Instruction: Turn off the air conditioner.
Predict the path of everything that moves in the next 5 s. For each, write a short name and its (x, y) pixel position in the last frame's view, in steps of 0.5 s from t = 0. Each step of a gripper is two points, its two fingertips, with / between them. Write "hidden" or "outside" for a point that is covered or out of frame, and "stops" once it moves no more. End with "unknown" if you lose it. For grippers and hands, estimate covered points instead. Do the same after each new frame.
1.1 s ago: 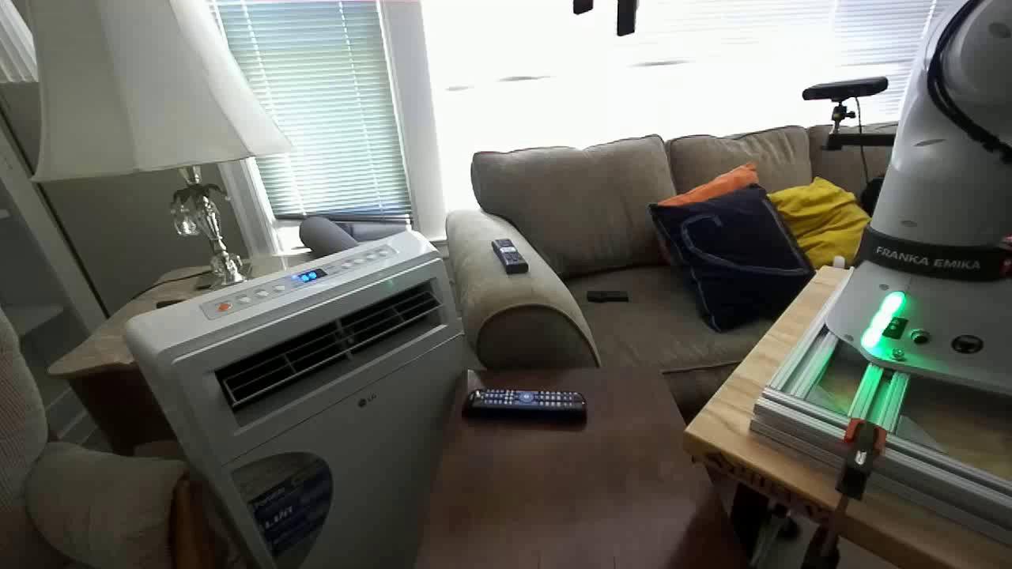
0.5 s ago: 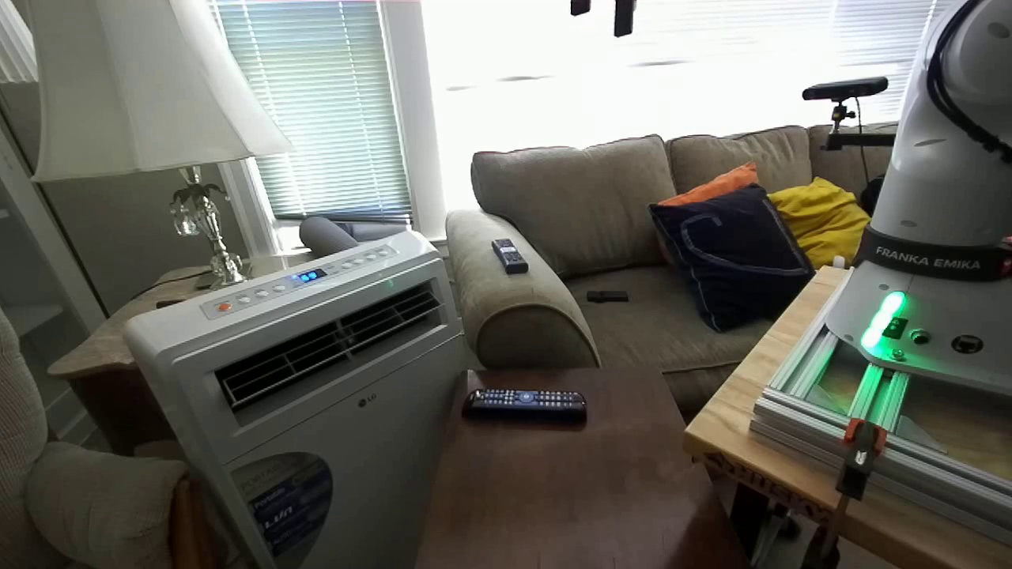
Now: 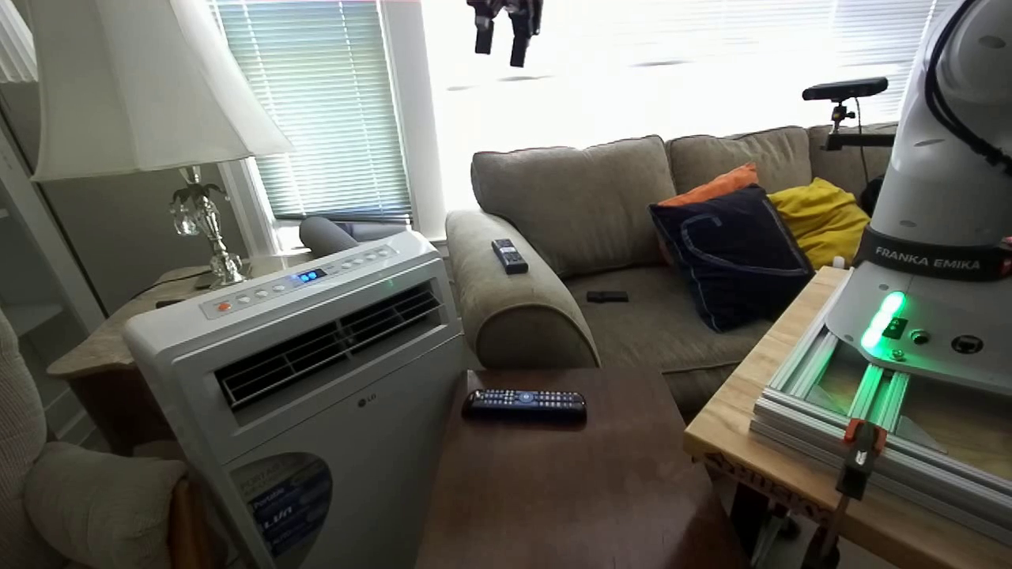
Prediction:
gripper: (518, 66)/(486, 55) (382, 106)/(363, 104) (244, 156)/(239, 159) (216, 210)/(216, 210) (220, 242)/(220, 242) (233, 264)/(233, 264) (232, 280)/(232, 280) (216, 290)/(216, 291) (215, 295)/(214, 295) stops

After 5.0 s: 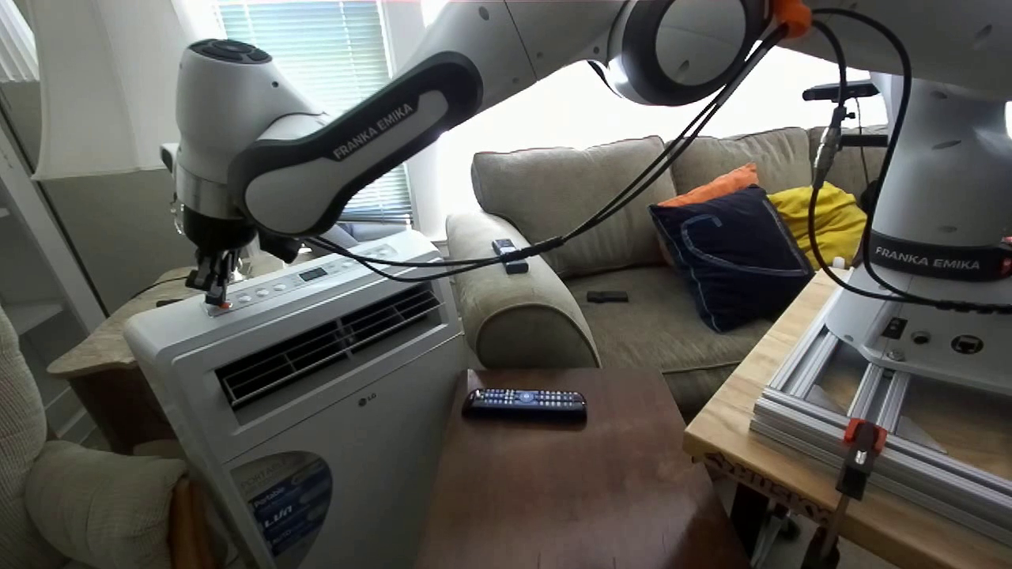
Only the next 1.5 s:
gripper: (217, 299)/(217, 299) (199, 256)/(199, 256) (251, 112)/(244, 114) outside

